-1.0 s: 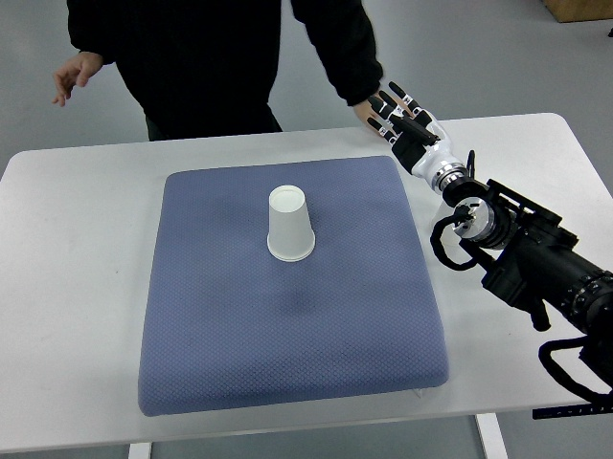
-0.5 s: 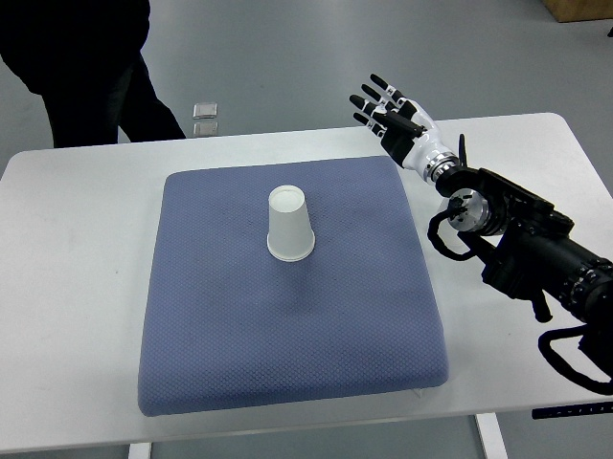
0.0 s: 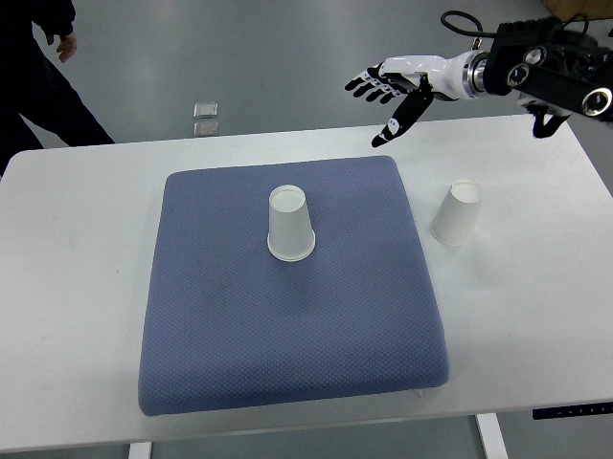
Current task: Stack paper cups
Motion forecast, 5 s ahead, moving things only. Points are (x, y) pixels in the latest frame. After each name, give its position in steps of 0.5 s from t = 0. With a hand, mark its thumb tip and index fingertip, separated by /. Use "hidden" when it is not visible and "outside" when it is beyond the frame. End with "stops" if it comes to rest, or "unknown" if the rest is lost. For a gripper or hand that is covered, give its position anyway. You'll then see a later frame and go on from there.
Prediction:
white paper cup: (457, 214) (457, 214) (457, 214) (457, 214) (457, 214) (457, 214) (456, 214) (467, 161) (484, 54) (302, 121) (270, 163)
black and white robot hand: (374, 144)/(346, 88) (425, 108)/(359, 65) (444, 140)/(389, 97) (463, 172)/(419, 129) (483, 203)/(449, 160) (477, 216)/(447, 175) (467, 214)/(448, 186) (480, 158)/(460, 130) (505, 45)/(473, 16) (316, 113)/(279, 83) (280, 157)/(244, 129)
human hand on the right: (58, 51)/(62, 61) (22, 40)/(24, 49) outside outside outside outside outside outside outside outside outside

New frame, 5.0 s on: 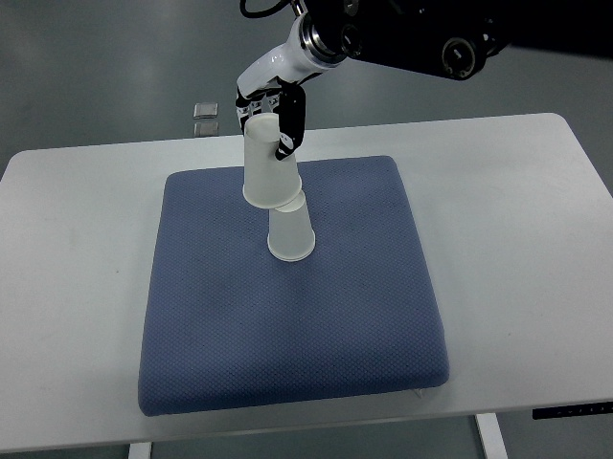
white paper cup: (269, 163) (279, 166) (289, 170) (294, 172) (295, 174) (293, 176) (285, 184) (288, 206) (293, 227) (296, 228) (291, 228)
black and white robot hand: (279, 157)/(243, 129) (289, 161)/(255, 134) (299, 165)/(267, 138) (303, 168)/(272, 141) (305, 170)/(276, 142) (303, 172)/(275, 144) (296, 179)/(268, 151) (303, 197)/(271, 166) (306, 188)/(268, 142) (276, 109)/(254, 47) (376, 41)/(389, 16)

